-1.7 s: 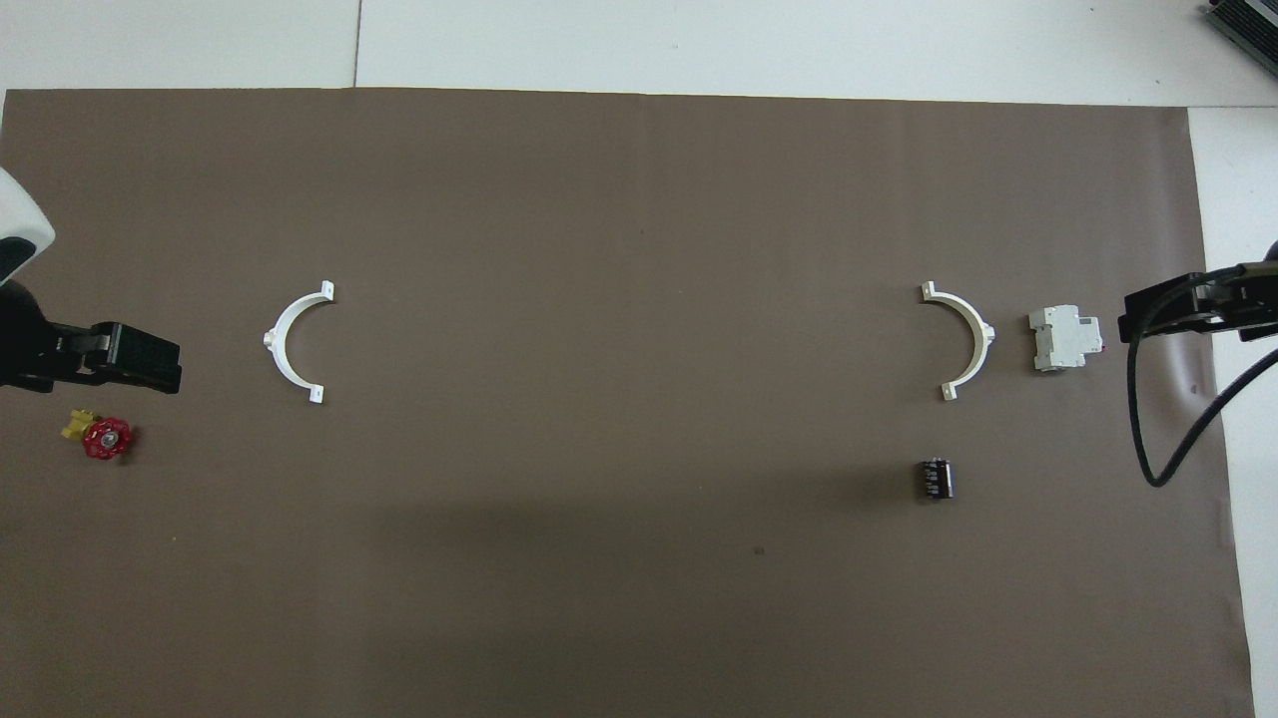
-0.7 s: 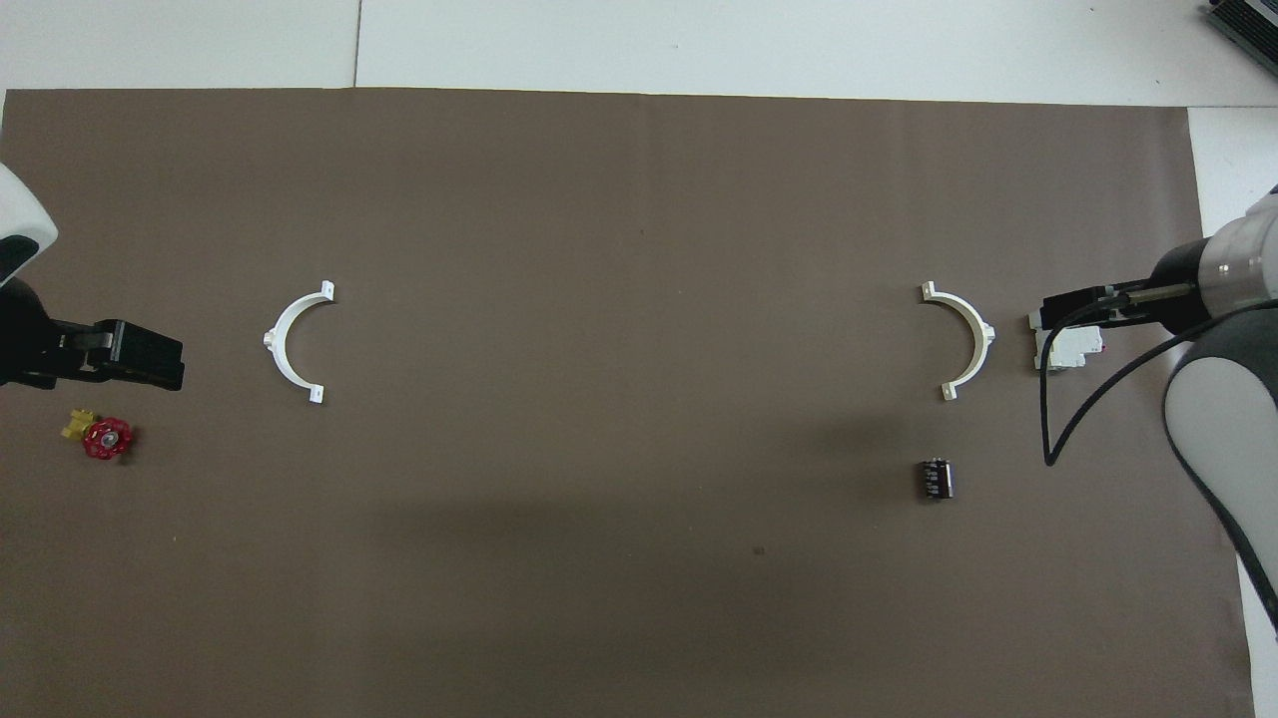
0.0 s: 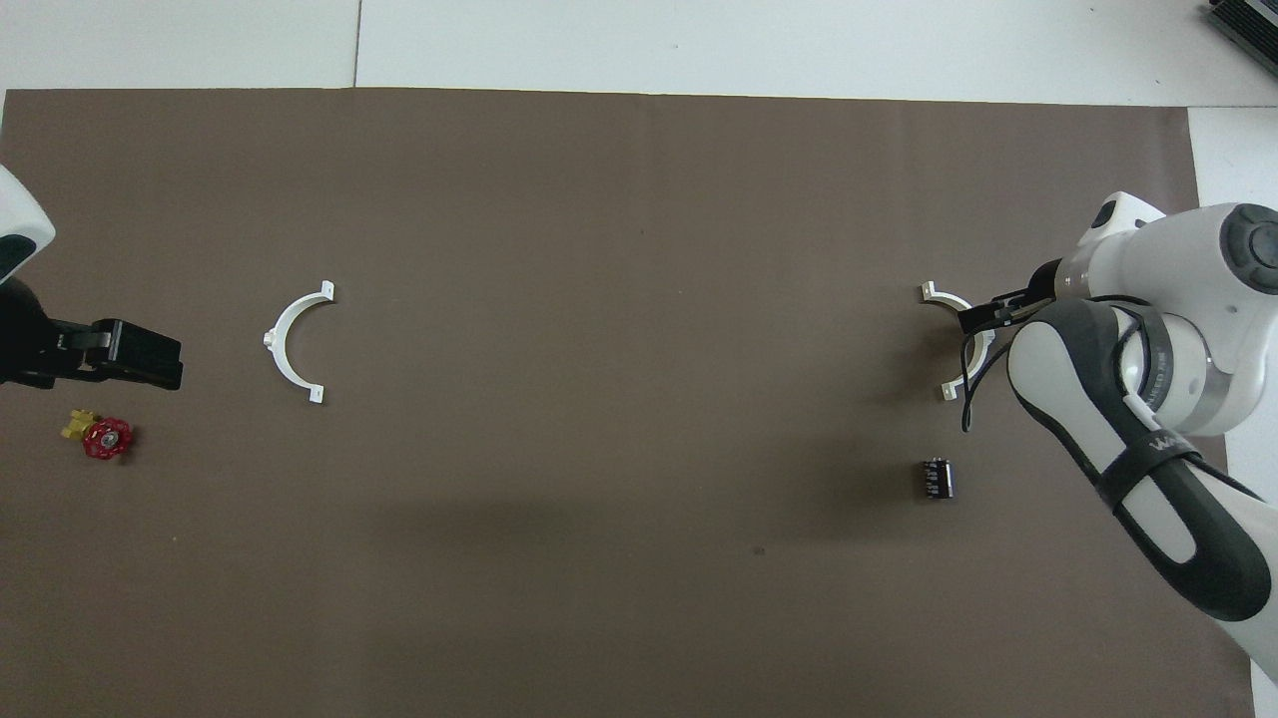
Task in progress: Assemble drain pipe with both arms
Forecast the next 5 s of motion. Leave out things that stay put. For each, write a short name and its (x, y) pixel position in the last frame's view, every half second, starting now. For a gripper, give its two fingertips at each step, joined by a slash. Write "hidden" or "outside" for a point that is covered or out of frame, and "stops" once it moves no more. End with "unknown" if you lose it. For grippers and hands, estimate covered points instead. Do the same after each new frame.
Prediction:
white half-ring pipe clamp: (958, 341) (958, 341) (957, 336) (903, 321) (778, 320) (670, 342) (613, 365) stops
robot's left gripper: (166, 373)/(46, 374) (165, 373)/(46, 375) (156, 373)/(36, 376) (156, 373)/(36, 376) (156, 373)/(36, 376) (156, 373)/(36, 376) (156, 373)/(36, 376) (156, 373)/(36, 376) (153, 317)/(42, 326) (243, 302)/(154, 308) (259, 339)/(180, 349)
robot's right gripper: (1030, 298)/(965, 319) (1019, 326)/(963, 347) (993, 331)/(975, 336) (955, 304)/(940, 308) (783, 324)/(767, 325) (668, 348)/(652, 348) (636, 374)/(621, 373) (638, 377)/(621, 377) (782, 302)/(710, 292) (1010, 272)/(921, 268) (1183, 319)/(1084, 322)

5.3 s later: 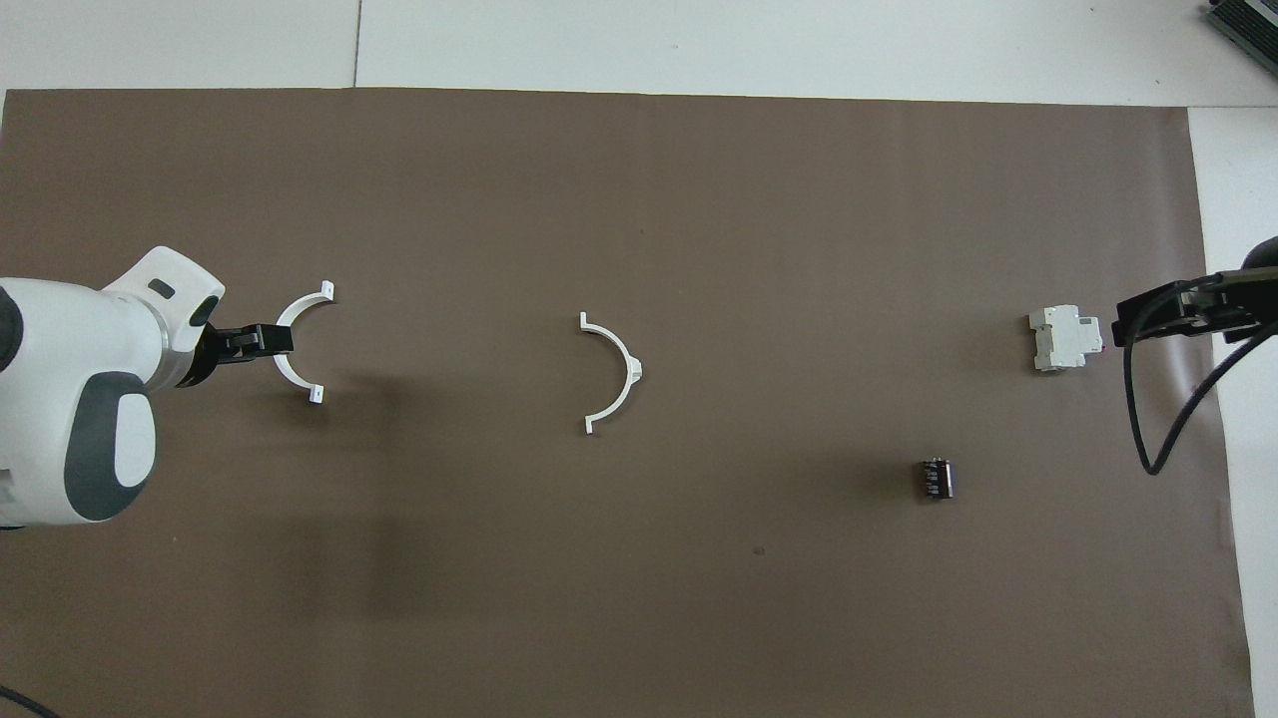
white half-ring pipe clamp: (300, 341) (300, 341) (300, 341) (302, 340) (315, 335) (408, 314) (524, 334) (543, 365) (543, 367) (554, 374) (559, 377)
robot's left gripper: (298, 338)/(224, 356) (318, 337)/(250, 360) (311, 340)/(244, 364) (318, 349)/(261, 369) (292, 355)/(287, 357) (397, 329)/(392, 331) (539, 365)/(534, 368) (532, 382)/(528, 385) (535, 387)/(531, 390) (545, 399)/(541, 402) (546, 397)/(542, 400)

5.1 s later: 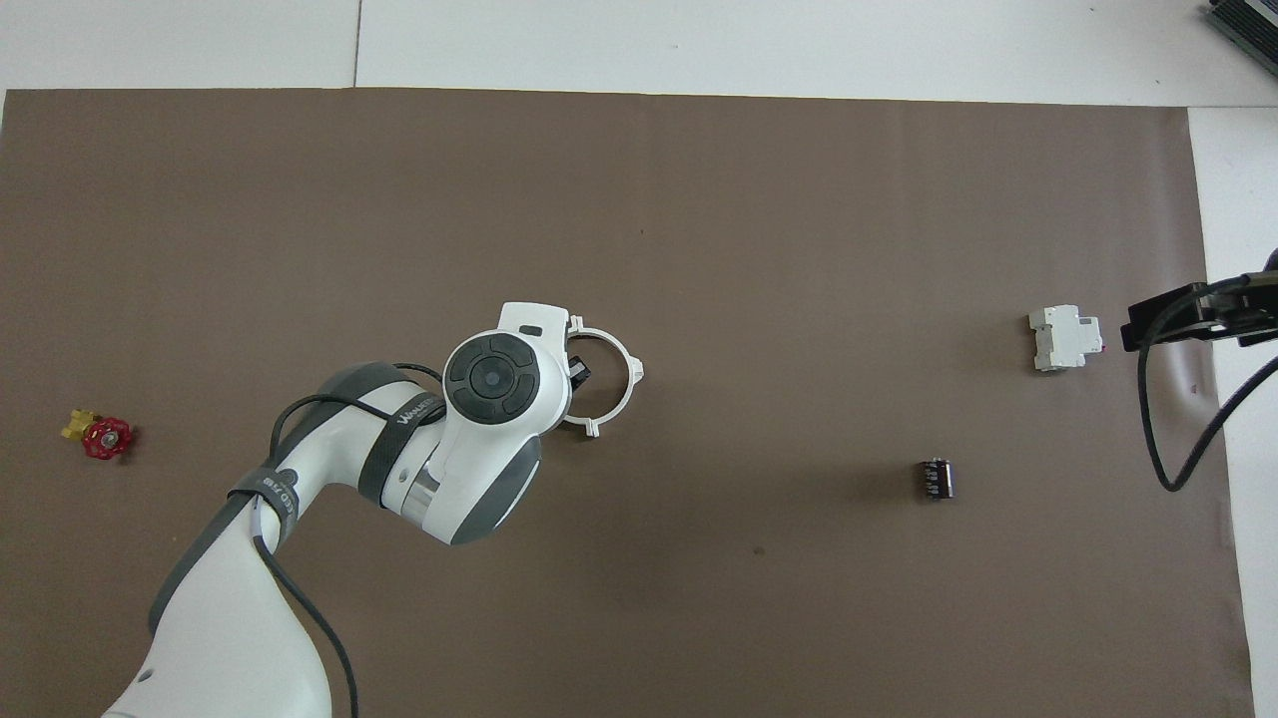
robot's left gripper: (547, 397)/(543, 400) (552, 395)/(543, 403) (570, 374)/(517, 416) (439, 341)/(362, 378) (223, 334)/(123, 344) (148, 351)/(48, 338) (191, 345)/(86, 329) (192, 352)/(80, 341) (181, 350)/(68, 345) (180, 344)/(66, 339) (173, 337)/(59, 334)

